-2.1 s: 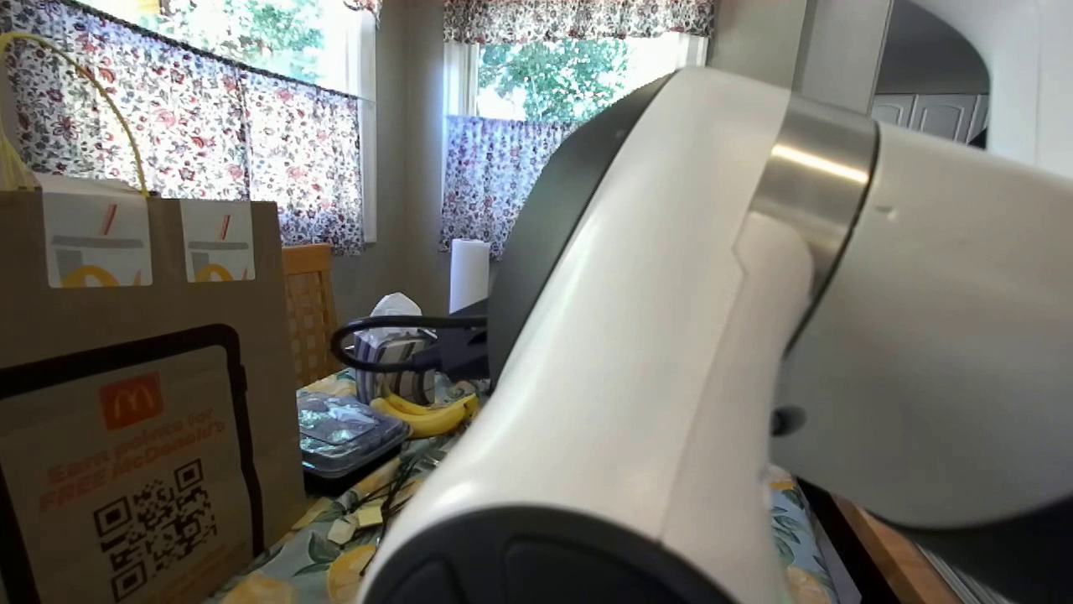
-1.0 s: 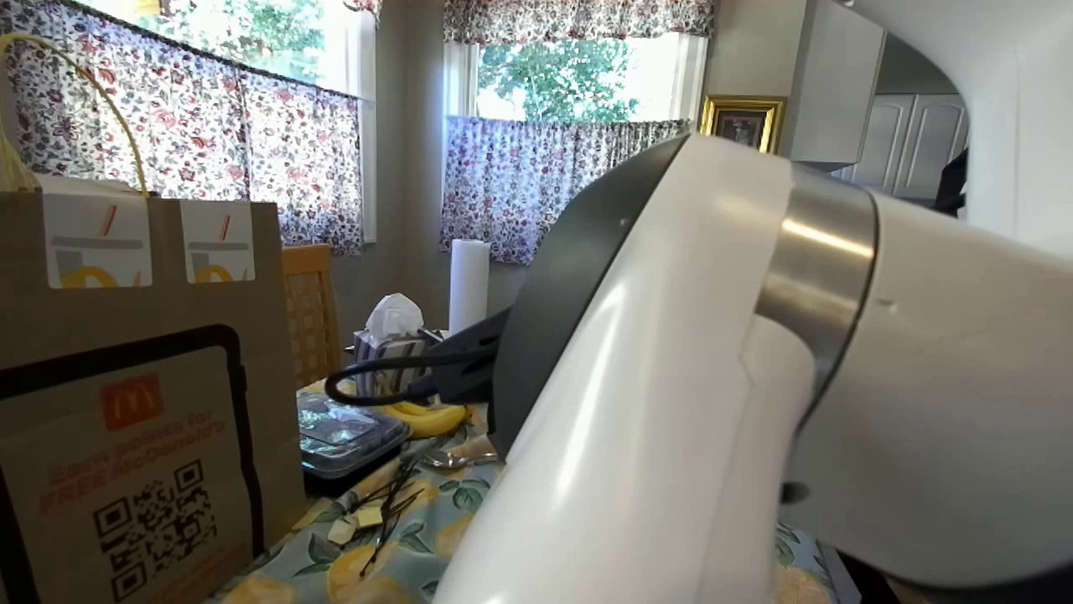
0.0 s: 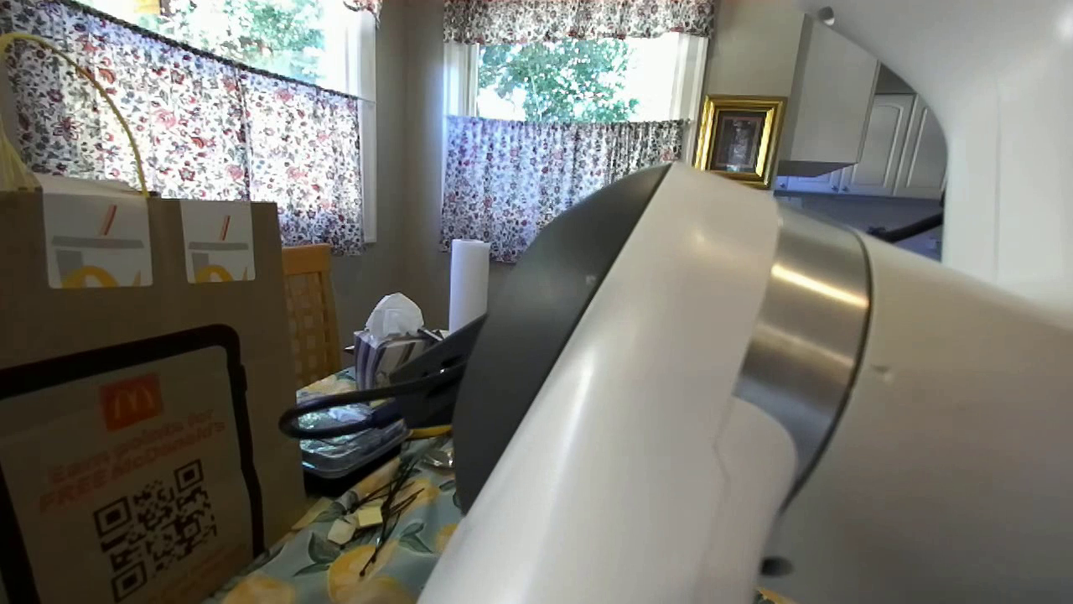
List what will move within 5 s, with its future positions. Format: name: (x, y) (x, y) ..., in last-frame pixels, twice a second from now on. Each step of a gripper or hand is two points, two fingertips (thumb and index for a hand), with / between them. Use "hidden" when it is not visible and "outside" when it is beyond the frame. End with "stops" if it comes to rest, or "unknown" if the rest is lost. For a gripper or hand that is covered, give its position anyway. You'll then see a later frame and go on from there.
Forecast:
gripper: (591, 385)/(594, 384) (591, 381)/(593, 379) (595, 377)/(597, 376) (599, 370)/(601, 368) (596, 356)/(598, 354) (590, 348)/(592, 346) stops

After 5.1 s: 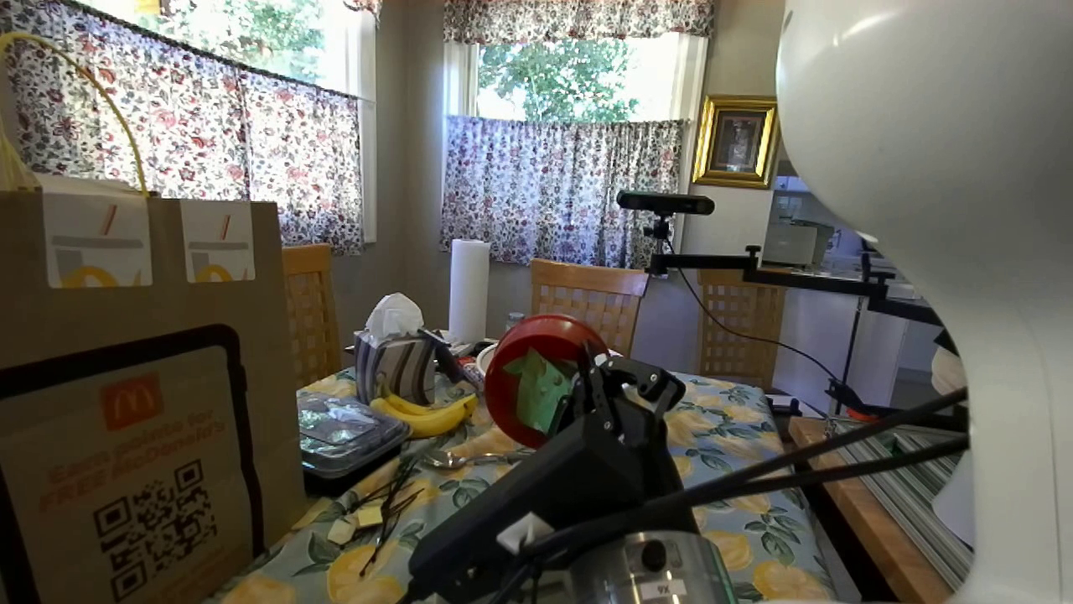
red bowl: (547, 381) (545, 384) (550, 376) (552, 373) (550, 371) (544, 366) (542, 364) (547, 353) (566, 358) (593, 385) (620, 413)
green packet: (542, 391) (542, 394) (543, 386) (545, 384) (543, 382) (541, 378) (540, 376) (545, 365) hidden hidden hidden
gripper: (583, 349)/(586, 347) (584, 352)/(586, 350) (583, 345)/(586, 343) (584, 342)/(586, 341) (585, 343)/(587, 341) (576, 336)/(578, 334) (576, 336)/(578, 334) (580, 331)/(582, 330) (598, 323)/(600, 322) (620, 355)/(622, 353) (653, 382)/(655, 382)

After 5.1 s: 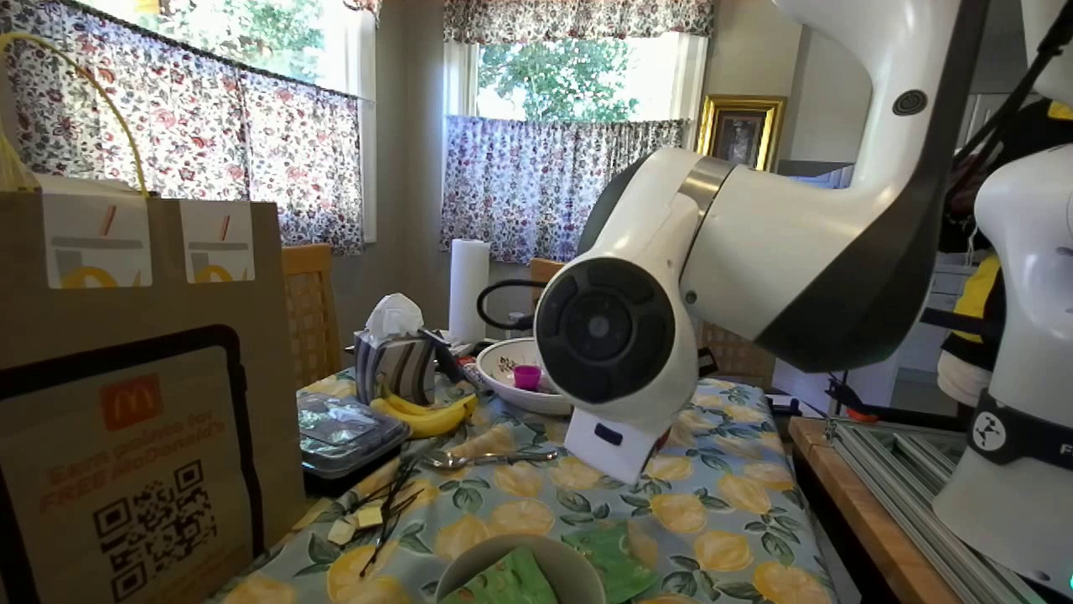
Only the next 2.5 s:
red bowl: (624, 416) (620, 424) (616, 432) (608, 443) (618, 465) (625, 478)
green packet: hidden hidden (614, 431) (609, 439) (618, 460) (625, 475)
human hand: outside outside (944, 185)/(927, 196) (949, 197)/(931, 209) (956, 206)/(936, 219) (959, 203)/(939, 216)
gripper: (655, 386)/(658, 385) (671, 404)/(673, 404) (658, 427)/(660, 427) (650, 441)/(652, 442) (660, 461)/(662, 461) (663, 473)/(673, 475)

